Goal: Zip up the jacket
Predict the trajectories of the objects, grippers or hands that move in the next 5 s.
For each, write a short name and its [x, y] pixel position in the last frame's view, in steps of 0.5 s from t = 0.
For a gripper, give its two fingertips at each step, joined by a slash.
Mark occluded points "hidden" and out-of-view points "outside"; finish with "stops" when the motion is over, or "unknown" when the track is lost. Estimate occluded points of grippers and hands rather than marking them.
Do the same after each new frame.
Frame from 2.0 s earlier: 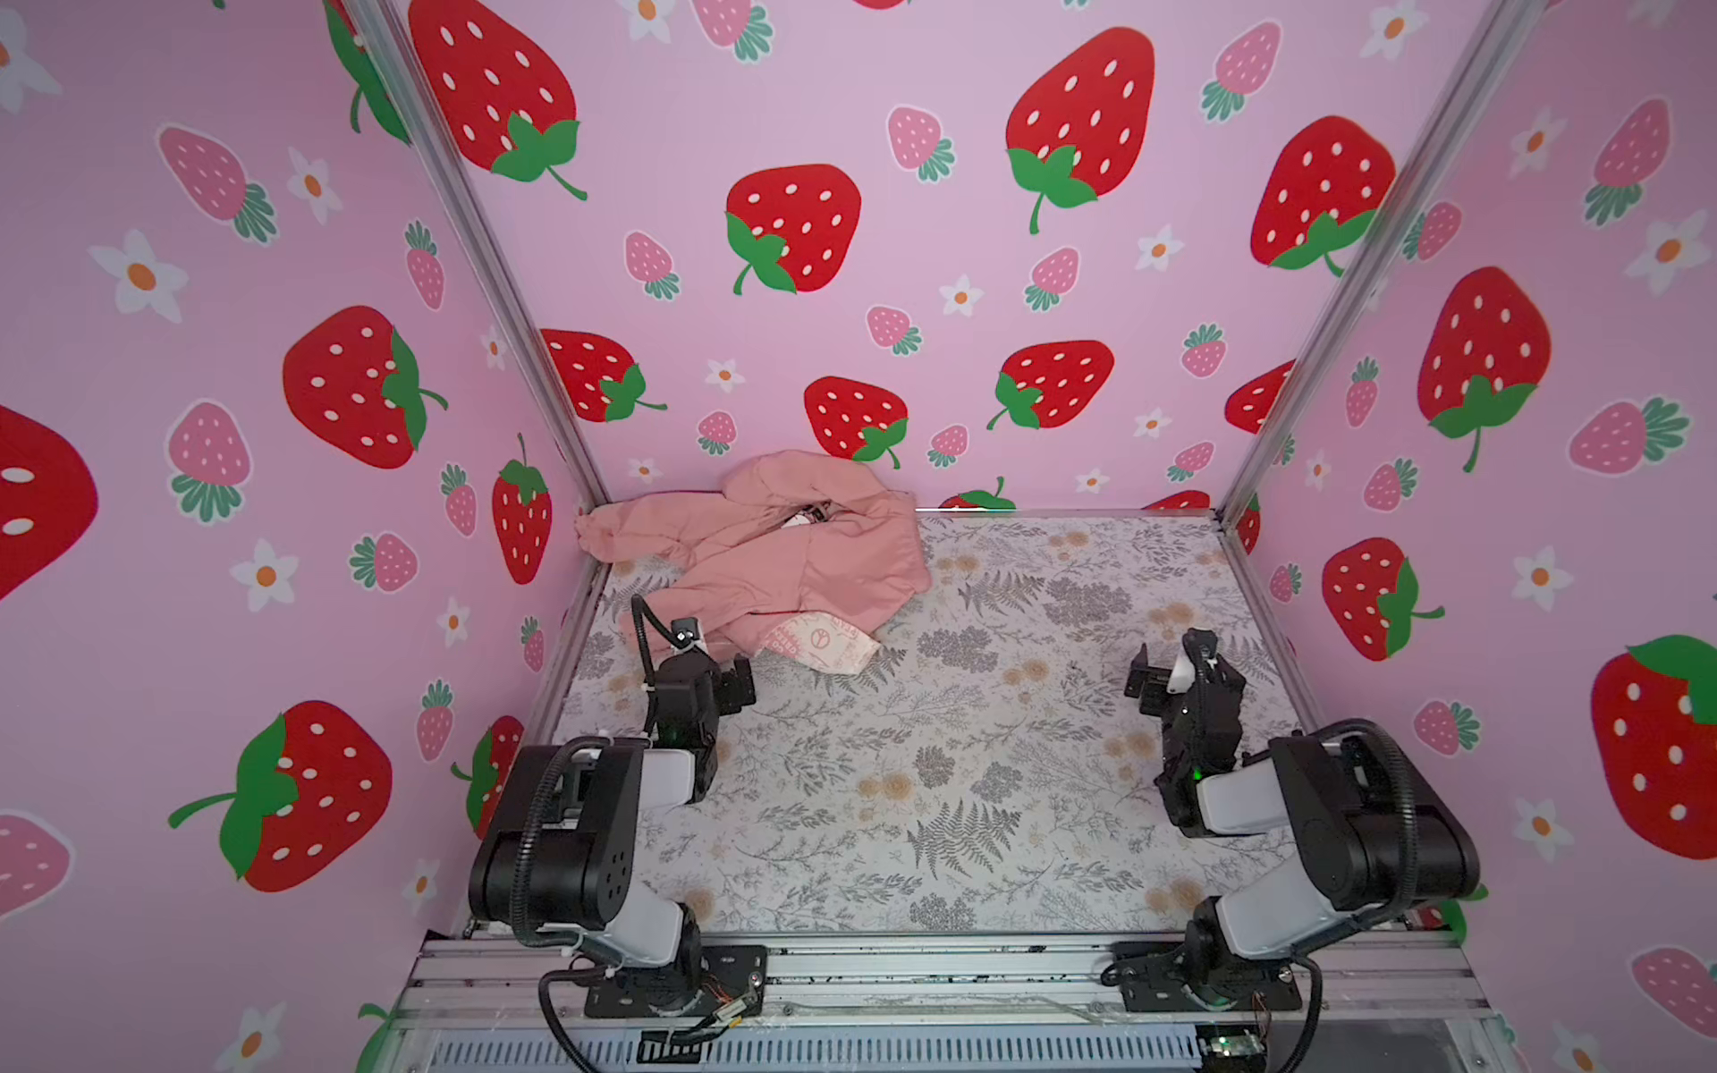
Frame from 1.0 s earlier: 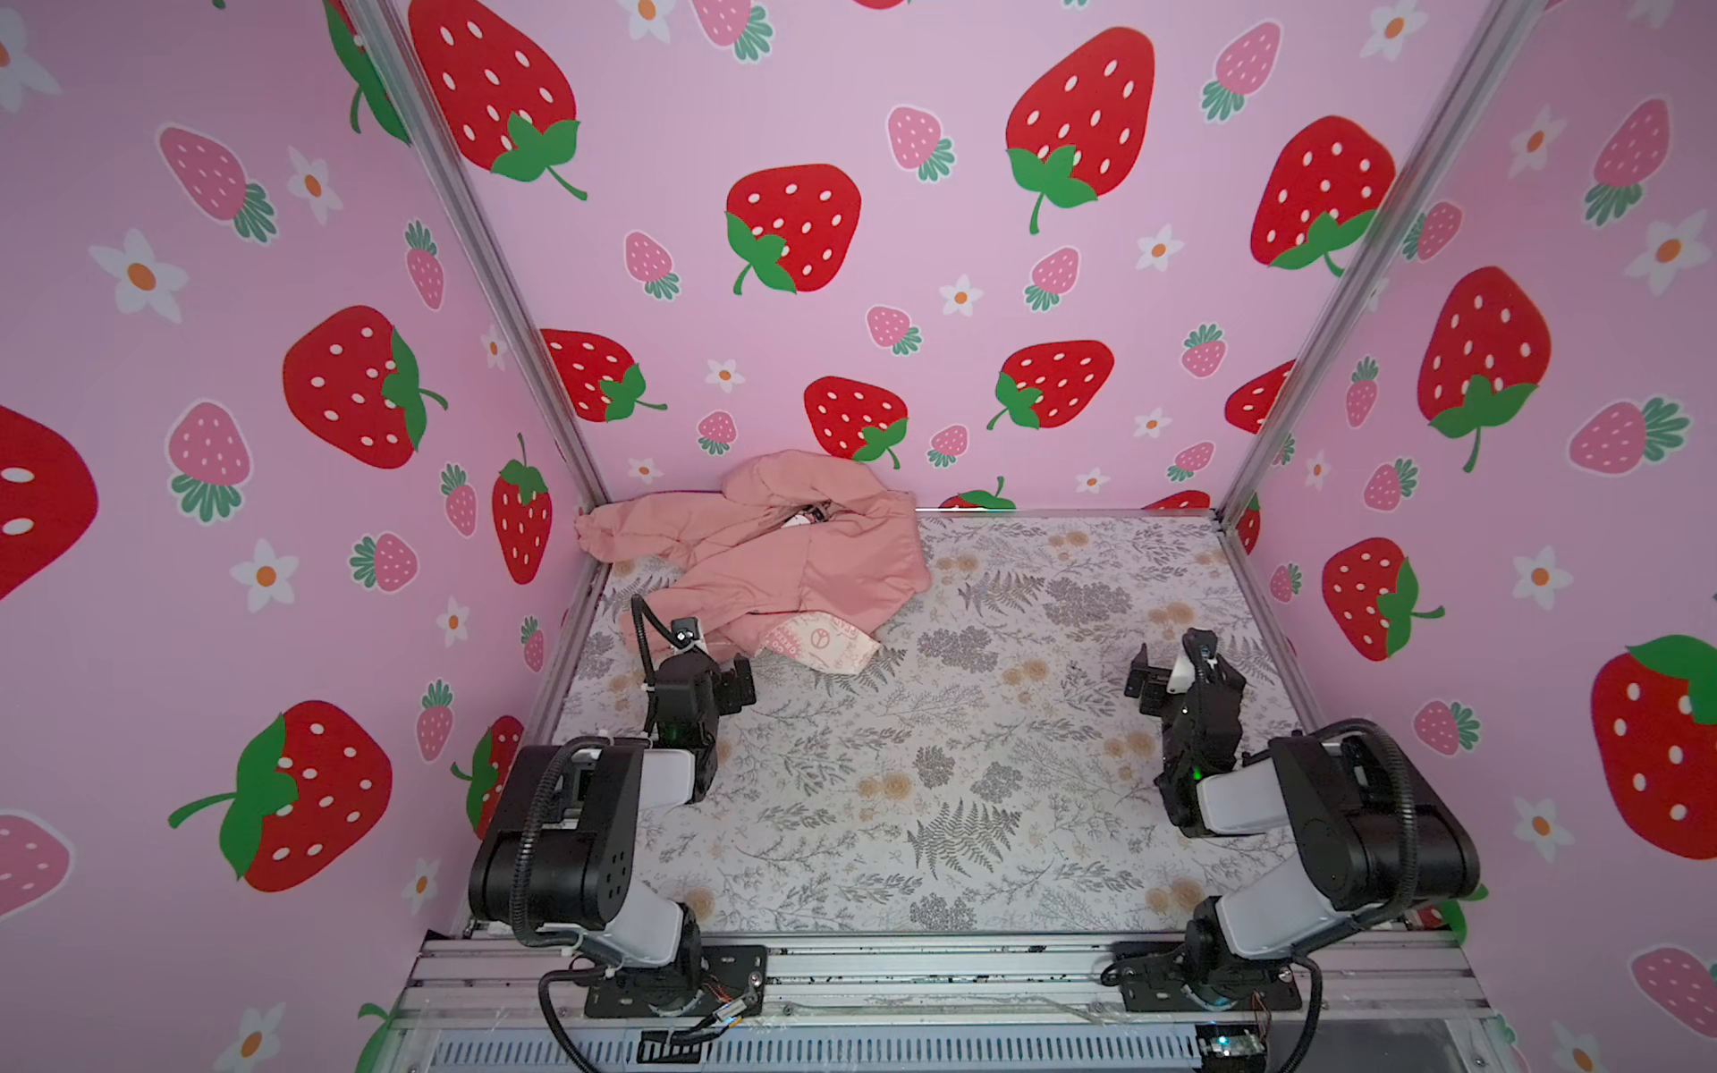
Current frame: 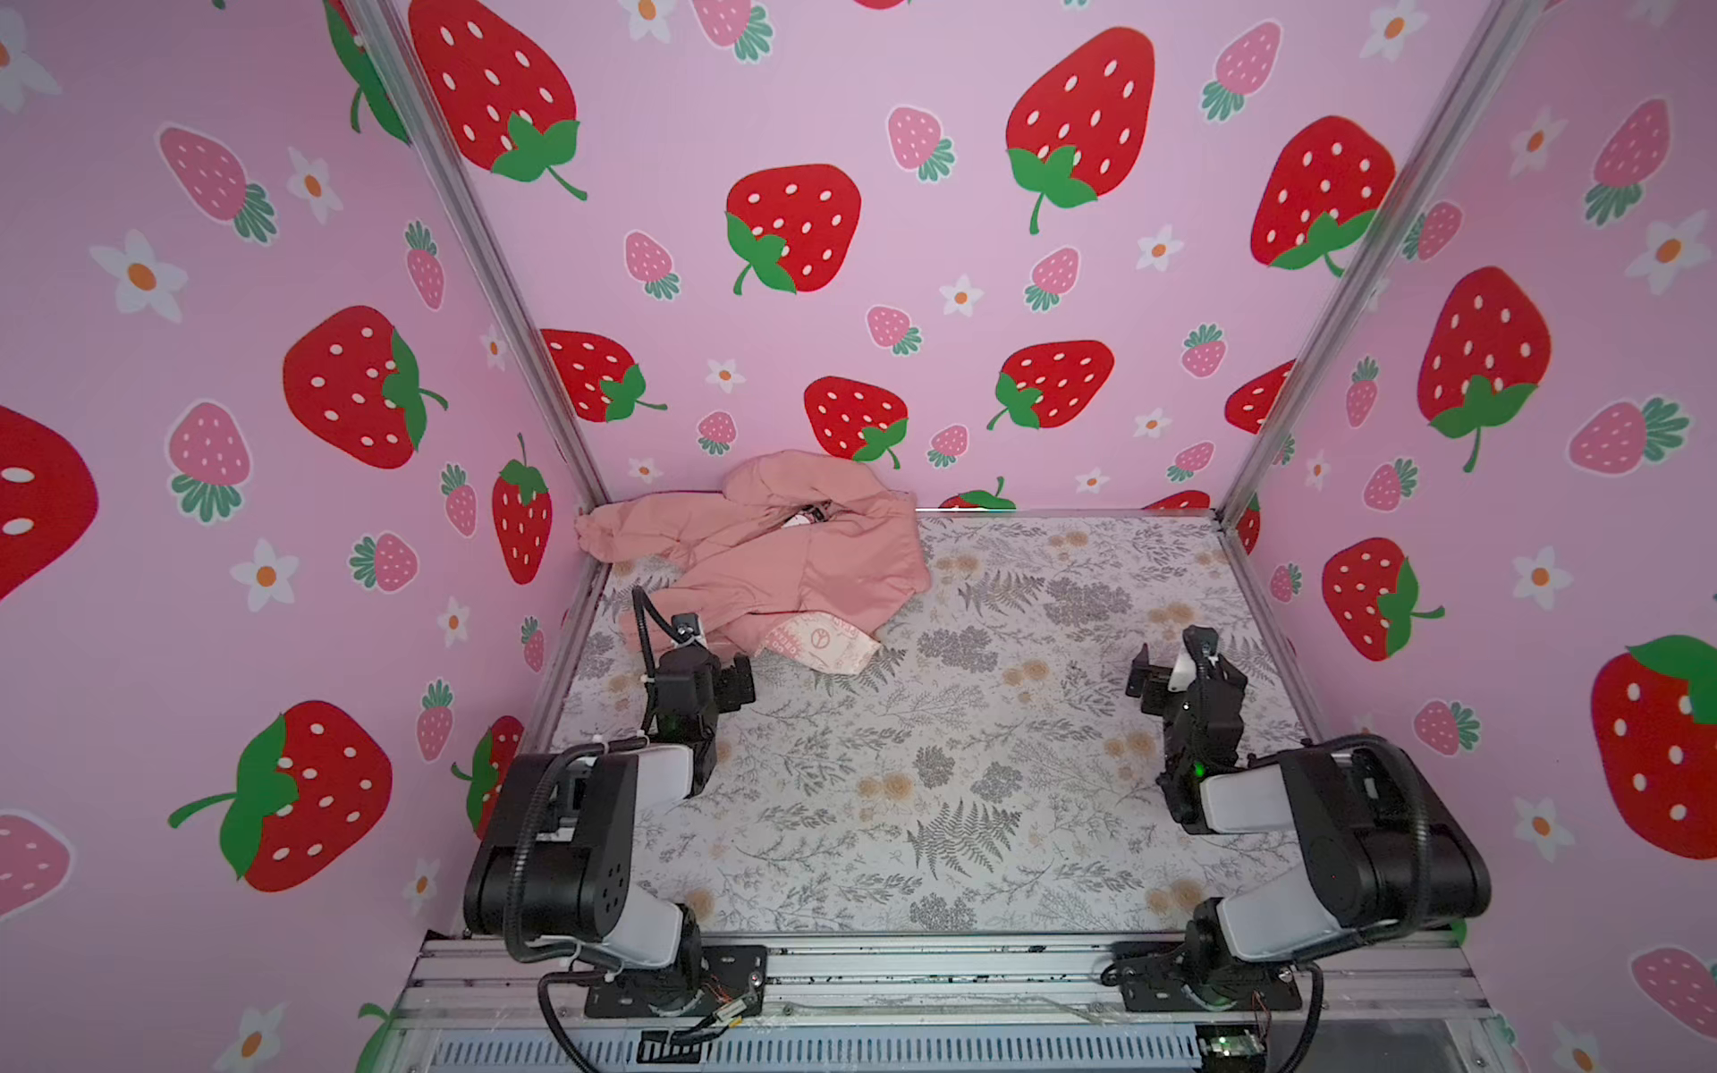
pink hooded jacket: [781, 558] [781, 558] [781, 558] [783, 558] [818, 579] [869, 650] [869, 652] [869, 652] [884, 637] [902, 617] [920, 598]
robot's left gripper: [674, 666]/[736, 657] [641, 543]/[709, 521] [720, 580]/[778, 567] [773, 624]/[801, 620] [865, 646]/[866, 646] [905, 641]/[948, 651] [832, 583]/[885, 582] [814, 555]/[868, 542] [838, 542]/[850, 539] [912, 473]/[912, 473] [954, 403]/[954, 403]
robot's right gripper: [1147, 644]/[1214, 657] [1207, 577]/[1275, 608] [1095, 622]/[1138, 632] [1044, 670]/[1087, 677] [1052, 667]/[1093, 676] [1045, 671]/[1089, 684] [1033, 673]/[1083, 692] [1032, 670]/[1081, 689] [1023, 679]/[1065, 695] [1005, 644]/[1051, 653] [994, 625]/[1041, 617]

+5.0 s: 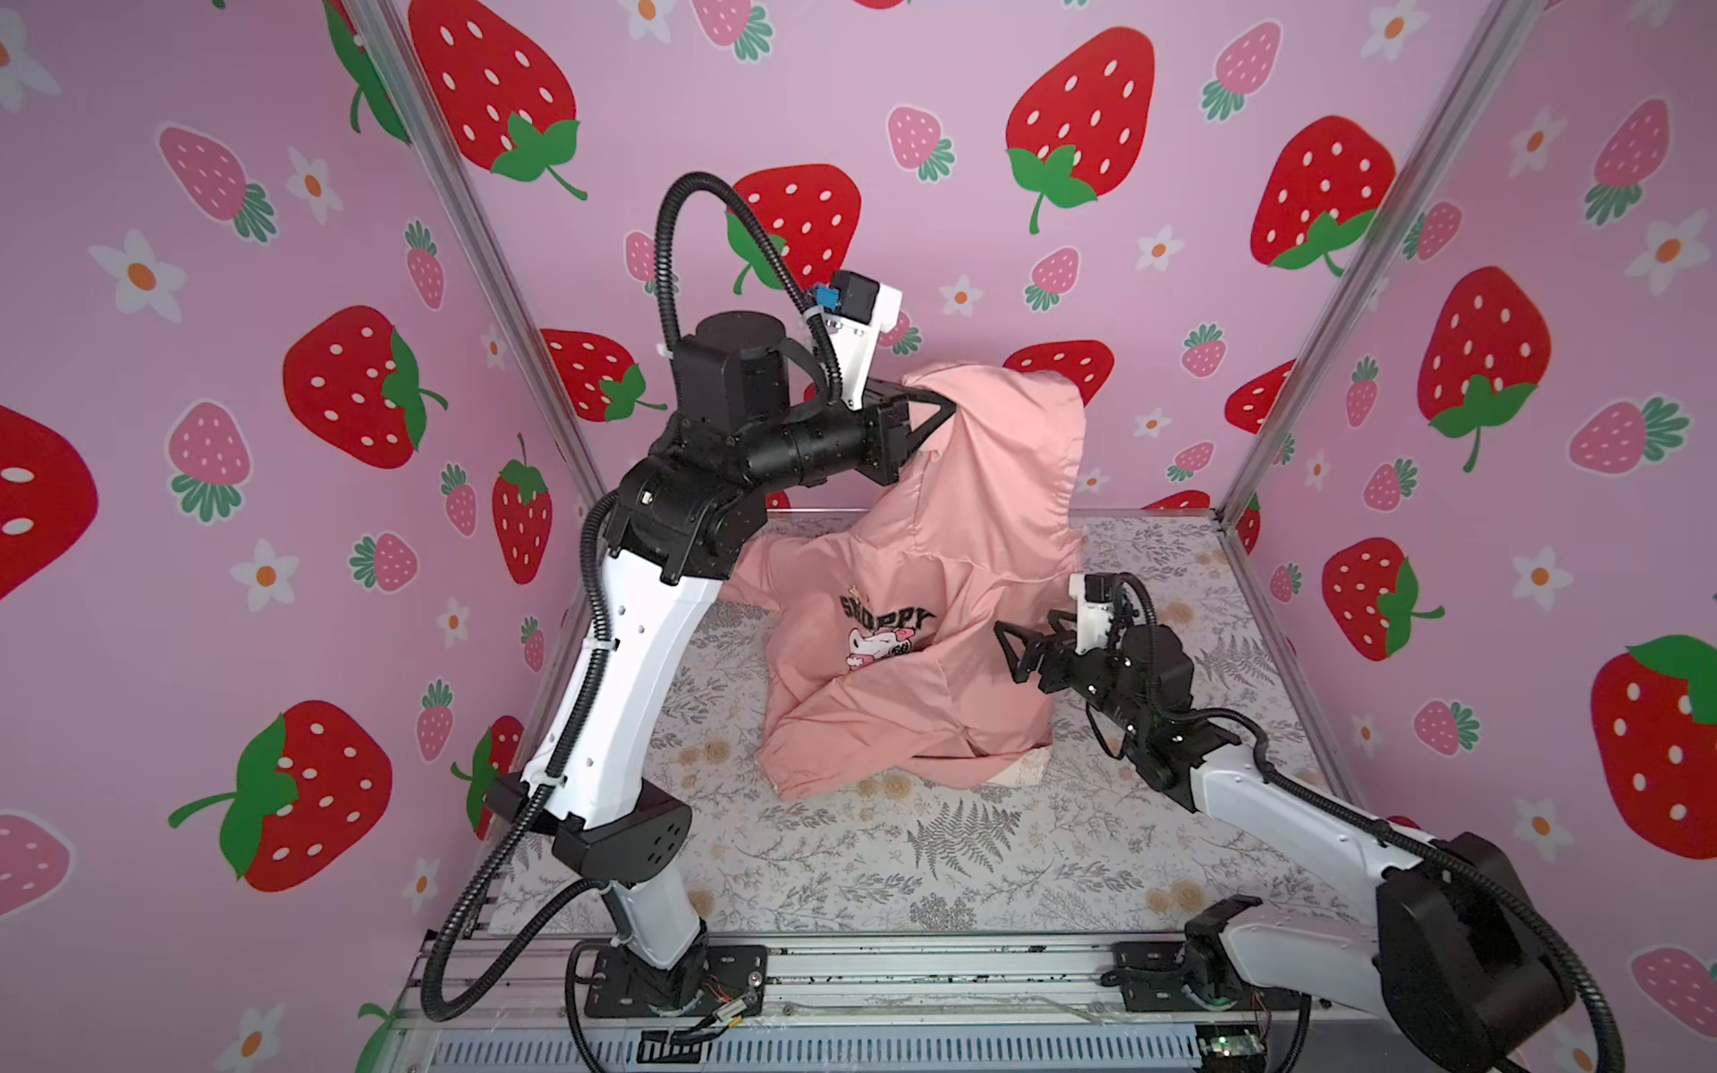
pink hooded jacket: [920, 598] [907, 603] [934, 512] [1095, 528] [995, 577] [883, 727] [887, 722] [891, 722] [891, 719] [864, 652] [842, 644]
robot's left gripper: [954, 403]/[954, 403] [1008, 363]/[1008, 363] [1038, 369]/[1038, 369] [1055, 440]/[1055, 440] [917, 369]/[917, 369] [814, 502]/[815, 500] [765, 492]/[787, 466] [773, 672]/[819, 638] [817, 689]/[840, 675] [826, 586]/[827, 585] [728, 576]/[759, 554]
robot's right gripper: [994, 625]/[1041, 617] [861, 601]/[907, 570] [844, 492]/[846, 491] [1023, 472]/[1026, 471] [984, 548]/[987, 548] [855, 670]/[884, 662] [941, 601]/[982, 606] [991, 676]/[1042, 687] [1026, 710]/[1077, 726] [1000, 715]/[1000, 715] [915, 705]/[930, 703]

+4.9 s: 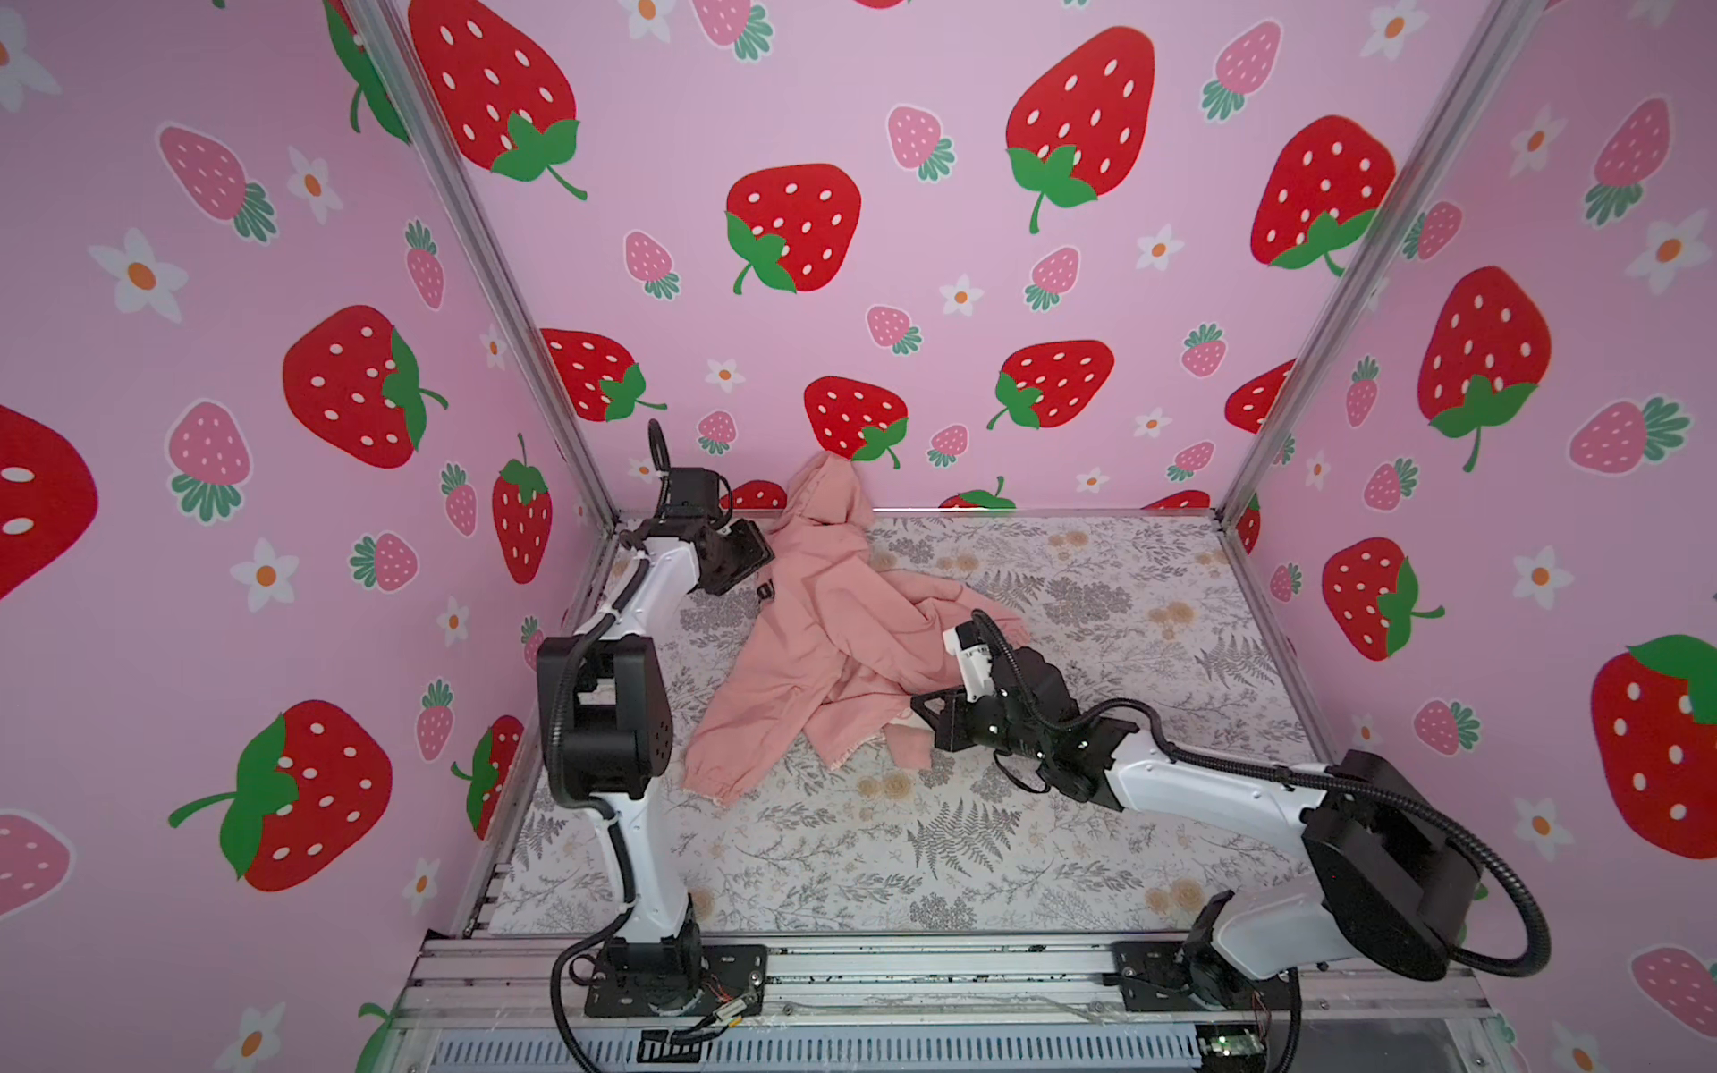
robot's left gripper: [743, 573]/[772, 553] [833, 629]/[873, 617] [909, 680]/[951, 705] [931, 708]/[950, 727] [850, 691]/[851, 691] [673, 726]/[719, 704] [721, 706]/[768, 681] [790, 701]/[835, 685] [821, 703]/[825, 702] [744, 629]/[746, 628] [825, 631]/[826, 631]
robot's right gripper: [914, 702]/[914, 702] [1000, 652]/[1043, 664] [993, 662]/[1028, 679] [986, 654]/[993, 659] [935, 625]/[935, 625] [828, 697]/[828, 697] [801, 758]/[821, 754] [885, 720]/[918, 718] [879, 723]/[888, 723] [1019, 650]/[1019, 650] [944, 687]/[945, 687]

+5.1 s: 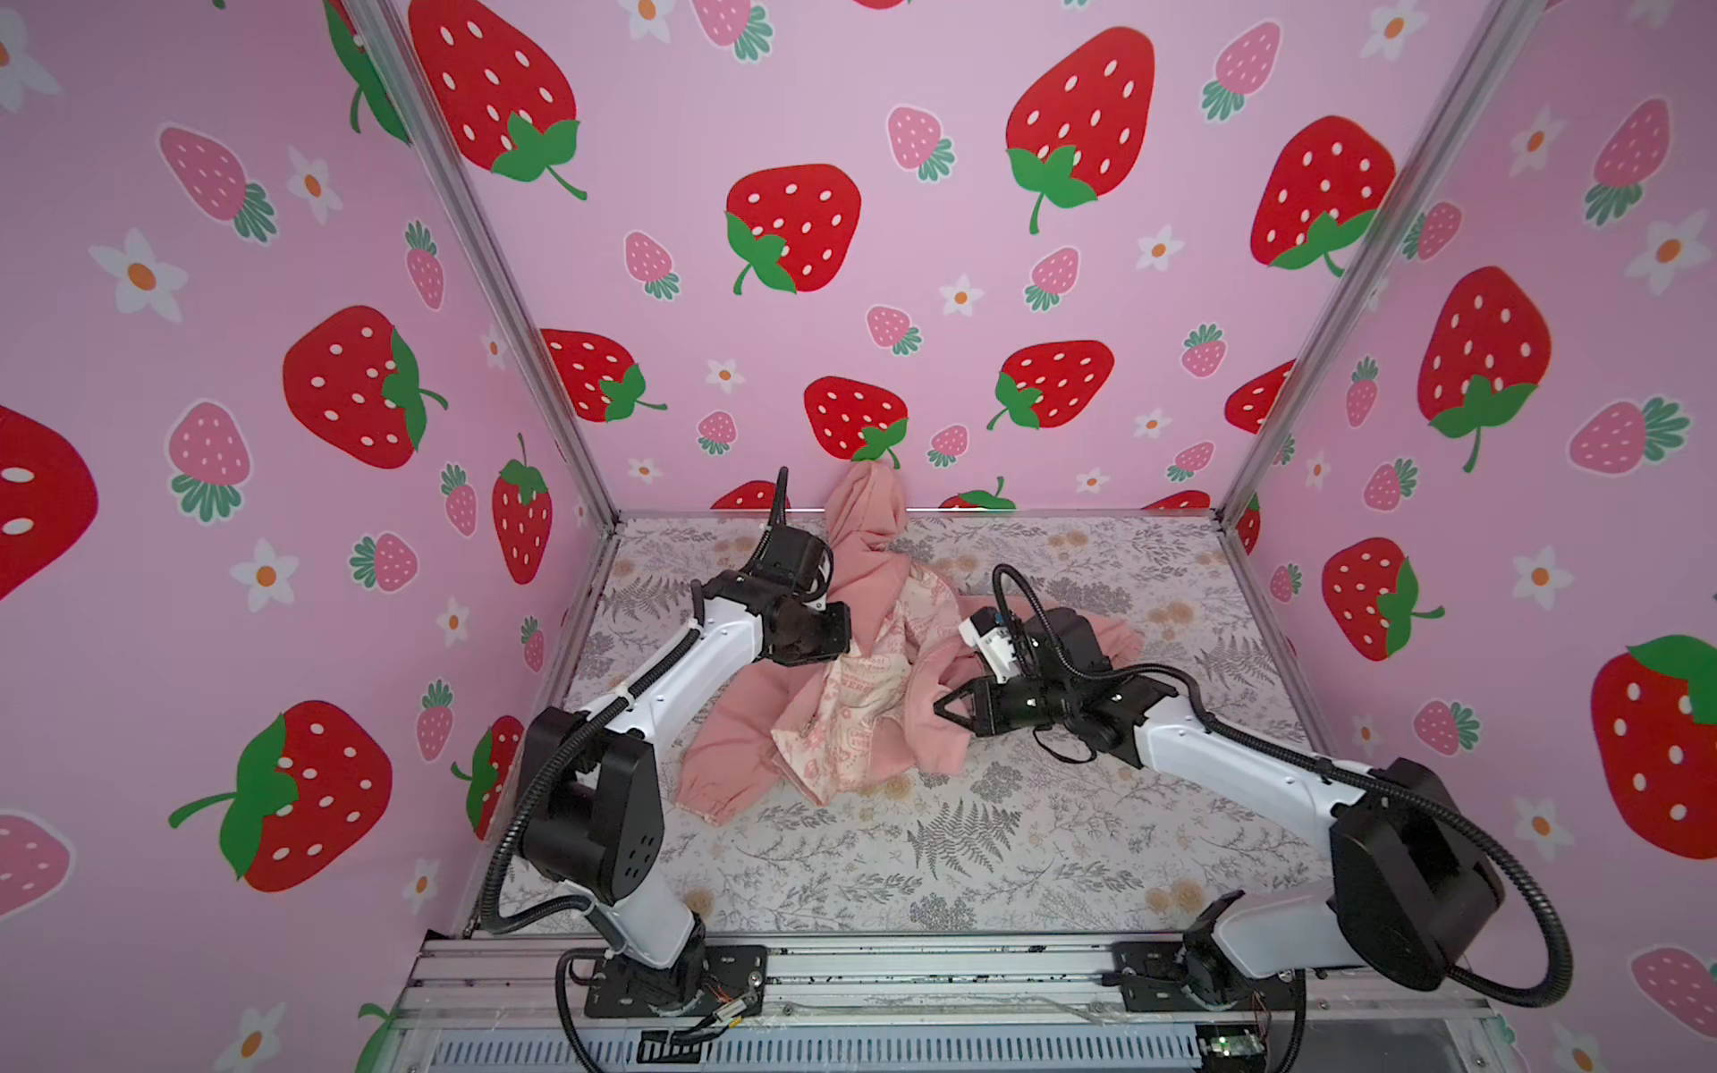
robot's left gripper: [842, 648]/[843, 648] [821, 664]/[861, 660] [894, 700]/[934, 702] [937, 708]/[976, 711] [979, 738]/[1000, 742] [1014, 710]/[1021, 711] [1009, 728]/[1016, 729] [1008, 725]/[1020, 727] [986, 649]/[1017, 657] [834, 665]/[903, 676] [740, 686]/[803, 676]
robot's right gripper: [935, 710]/[939, 710] [952, 762]/[983, 764] [989, 749]/[999, 752] [1011, 730]/[1035, 738] [1029, 726]/[1057, 734] [1010, 762]/[1032, 767] [995, 771]/[1004, 773] [998, 799]/[1005, 800] [1013, 777]/[1023, 780] [1004, 684]/[1063, 704] [980, 694]/[1022, 707]

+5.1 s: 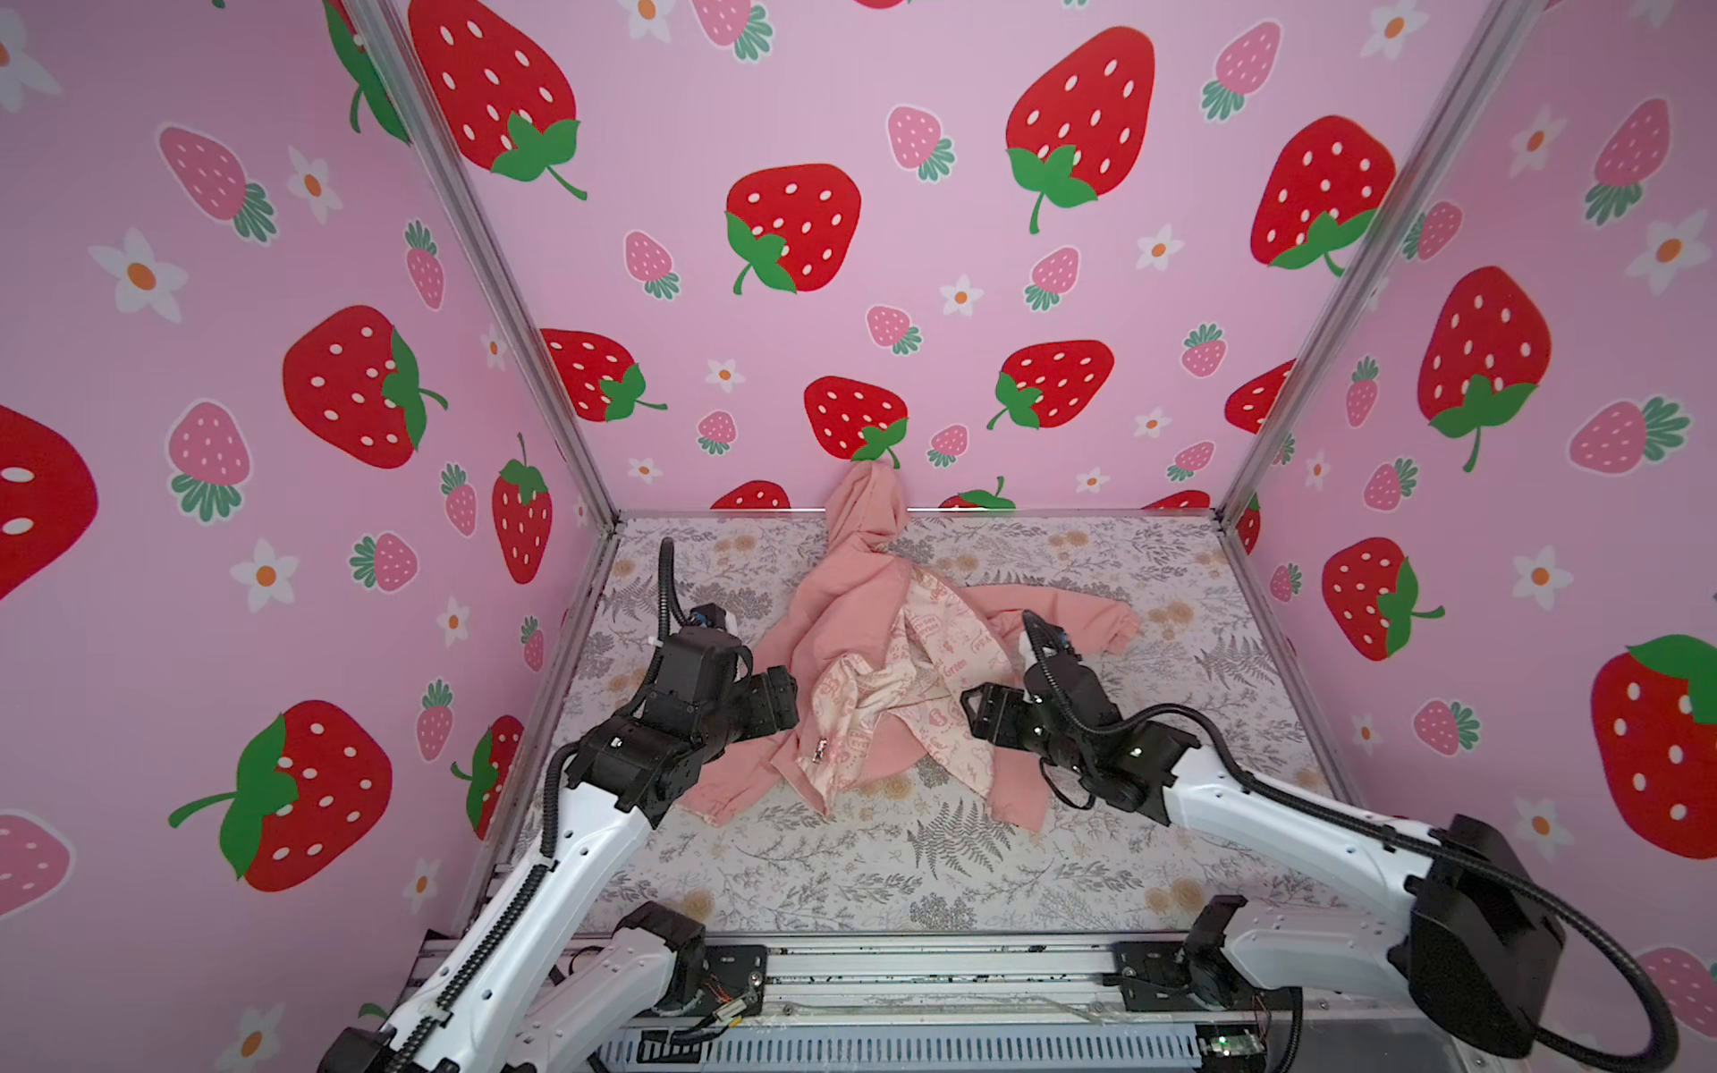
robot's left gripper: [734, 700]/[793, 687] [759, 767]/[801, 747] [776, 753]/[816, 731] [798, 716]/[830, 701] [833, 698]/[837, 697] [883, 695]/[884, 695] [974, 740]/[975, 740] [999, 736]/[1004, 736] [971, 692]/[999, 693] [920, 811]/[955, 801] [961, 831]/[995, 817]
robot's right gripper: [957, 698]/[998, 709] [812, 738]/[846, 737] [838, 714]/[855, 716] [853, 728]/[862, 730] [862, 731]/[869, 733] [890, 721]/[905, 725] [986, 751]/[1012, 760] [991, 779]/[1016, 786] [974, 770]/[997, 776] [977, 762]/[998, 769] [993, 754]/[1015, 764]

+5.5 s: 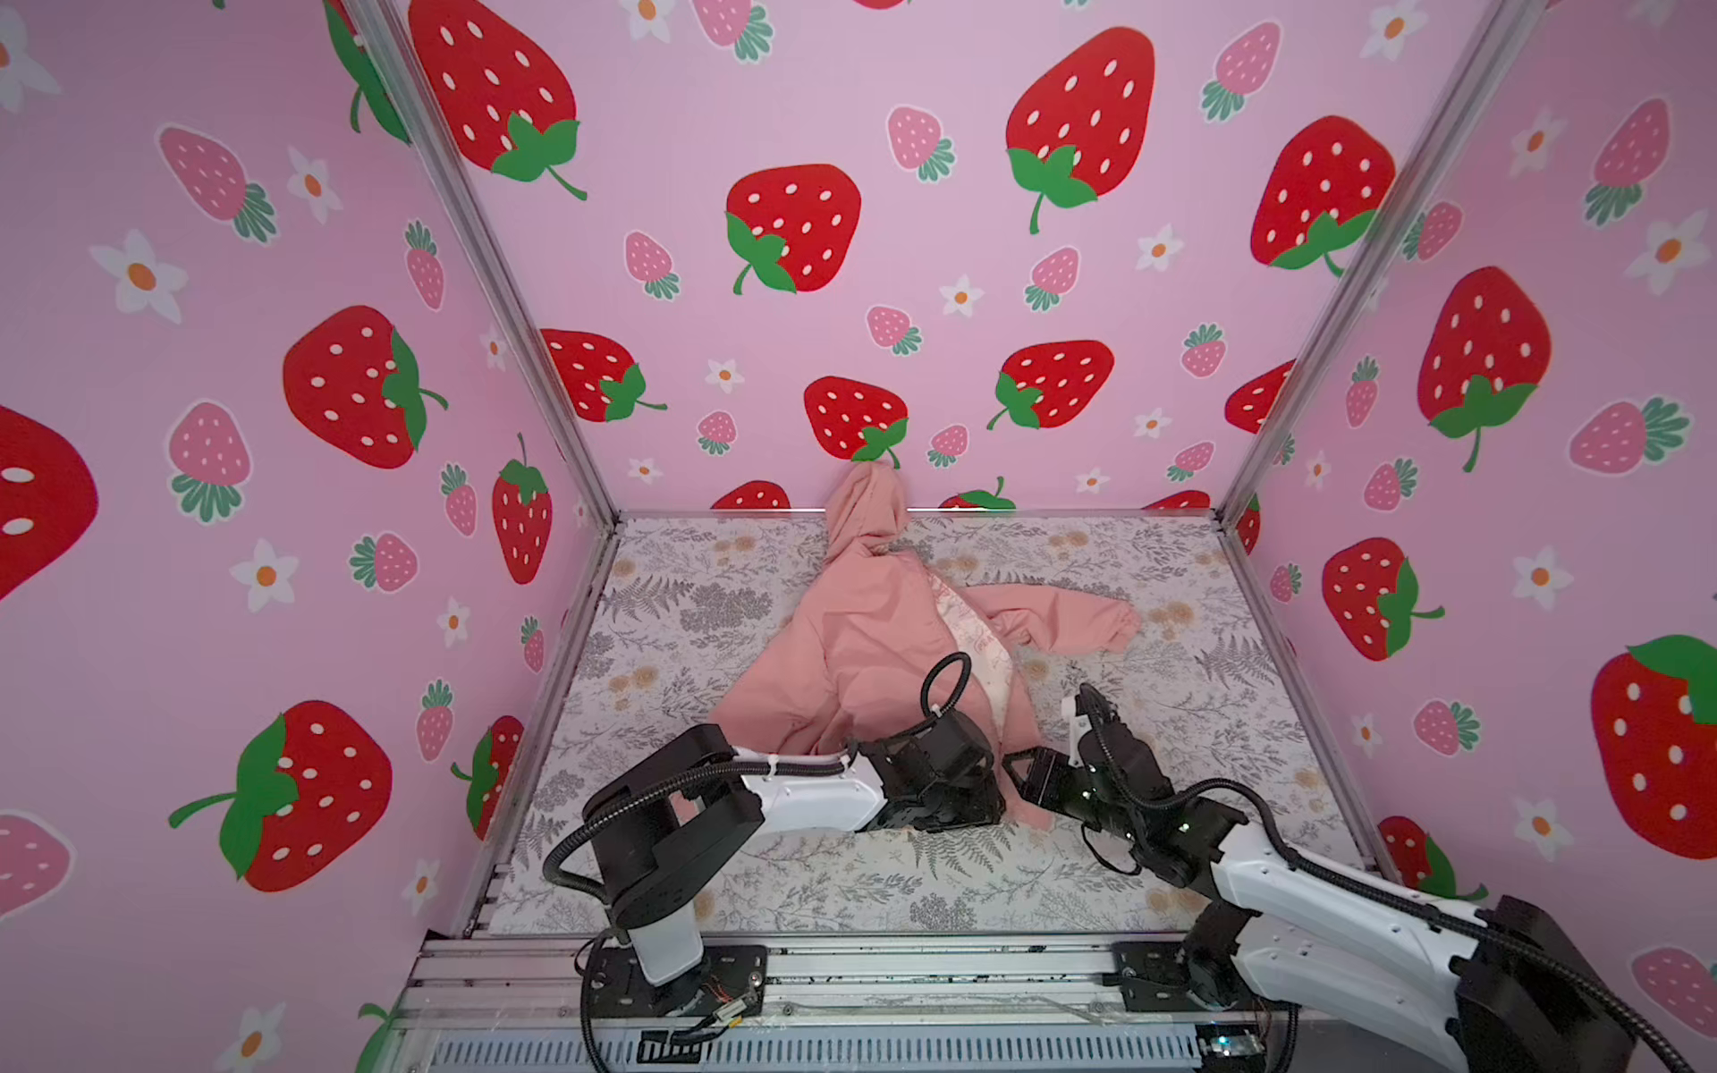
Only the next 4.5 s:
robot's left gripper: [970, 812]/[1006, 807] [958, 807]/[996, 803] [974, 787]/[975, 787] [981, 768]/[982, 768] [987, 763]/[987, 762] [993, 755]/[993, 755] [972, 750]/[990, 744] [956, 729]/[977, 723] [964, 713]/[985, 712] [974, 718]/[984, 717]
robot's right gripper: [1006, 759]/[1028, 770] [1007, 760]/[1030, 771] [1000, 764]/[1026, 776] [980, 741]/[1008, 759] [999, 730]/[1013, 753] [988, 720]/[994, 734] [961, 670]/[962, 671] stops

